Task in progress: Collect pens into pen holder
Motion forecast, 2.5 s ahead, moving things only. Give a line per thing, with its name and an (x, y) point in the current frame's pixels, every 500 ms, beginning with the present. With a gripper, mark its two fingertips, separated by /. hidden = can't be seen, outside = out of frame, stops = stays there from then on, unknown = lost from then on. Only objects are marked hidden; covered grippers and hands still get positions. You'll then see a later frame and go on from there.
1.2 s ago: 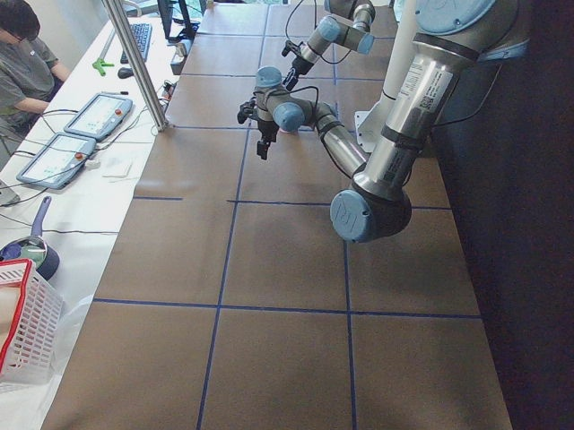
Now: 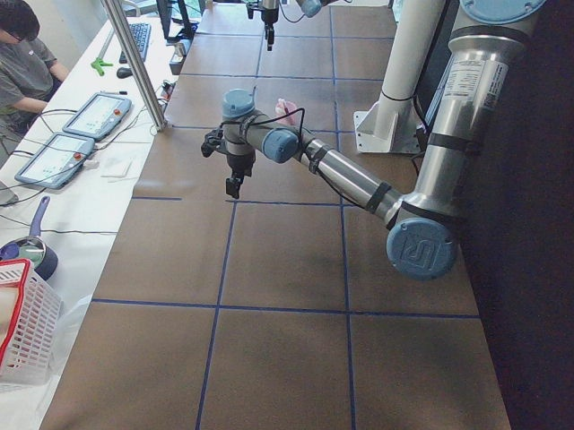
robot's left gripper: (237, 198)/(249, 178) (229, 267)/(241, 240) (246, 318)/(257, 286) (257, 322)/(266, 290) stops
robot's right gripper: (270, 51)/(268, 41) (275, 20)/(271, 11) (286, 2)/outside (296, 0)/outside stops

